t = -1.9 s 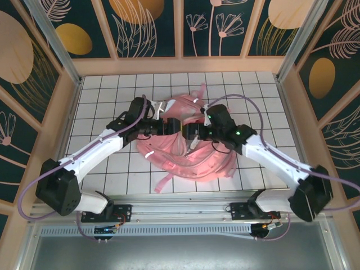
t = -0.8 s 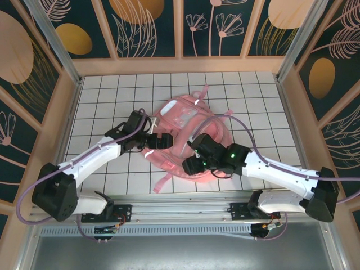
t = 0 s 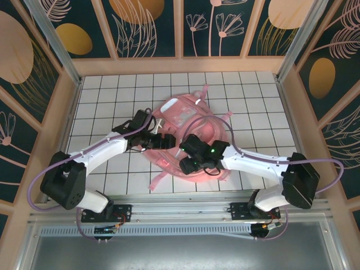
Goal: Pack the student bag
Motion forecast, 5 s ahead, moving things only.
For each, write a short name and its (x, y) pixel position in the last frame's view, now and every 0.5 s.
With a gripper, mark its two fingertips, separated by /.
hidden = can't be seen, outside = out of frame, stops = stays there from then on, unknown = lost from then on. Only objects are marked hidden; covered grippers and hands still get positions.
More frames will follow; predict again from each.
pink backpack: (186, 138) (186, 138) (185, 137) (184, 137) (183, 136) (179, 133) (177, 132) (175, 133) stops
robot's left gripper: (161, 145)/(174, 144) (161, 145)/(174, 145) (154, 141)/(171, 143) (157, 153)/(171, 149) (160, 151)/(171, 143) (154, 156)/(162, 145) (162, 143)/(163, 141) (151, 143)/(152, 143) (150, 145)/(150, 145) (152, 138)/(153, 138) (156, 138)/(156, 138)
robot's right gripper: (185, 167)/(195, 162) (180, 173)/(189, 168) (181, 170)/(181, 170) (182, 160)/(182, 160) (179, 158)/(179, 158) (170, 151)/(171, 151) (167, 149)/(168, 149) (184, 146)/(184, 146) (191, 140)/(196, 138) (161, 153)/(172, 151) (162, 150)/(171, 150)

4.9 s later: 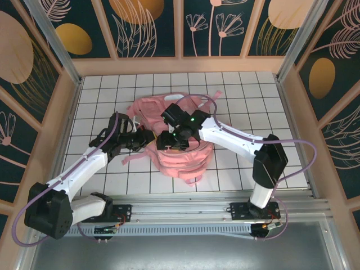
pink backpack: (173, 134) (172, 134) (168, 134) (164, 134) (161, 135) (159, 138) stops
robot's left gripper: (156, 138)/(156, 138) (155, 137)/(155, 137) (149, 137)/(150, 137) (144, 140)/(145, 139) (138, 138)/(139, 138) (119, 124)/(133, 116) (134, 139)/(153, 140) (144, 138)/(158, 155) (157, 149)/(157, 149) (156, 145)/(156, 145) (147, 134)/(160, 152)
robot's right gripper: (160, 149)/(171, 149) (167, 148)/(167, 148) (183, 147)/(183, 147) (203, 141)/(204, 141) (199, 127)/(200, 126) (193, 135)/(193, 134) (177, 148)/(177, 148) (177, 147)/(177, 147) (178, 146)/(178, 146) (183, 134)/(184, 133) (188, 126)/(199, 113)

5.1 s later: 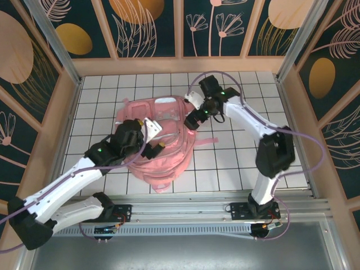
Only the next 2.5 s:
robot's left gripper: (145, 126)/(161, 143) (109, 116)/(134, 115) (92, 136)/(114, 130) (88, 143)/(109, 135) (91, 127)/(111, 122) (92, 127)/(112, 122)
robot's right gripper: (188, 124)/(200, 111) (227, 109)/(248, 109) (240, 124)/(259, 127) (241, 122)/(260, 124) stops

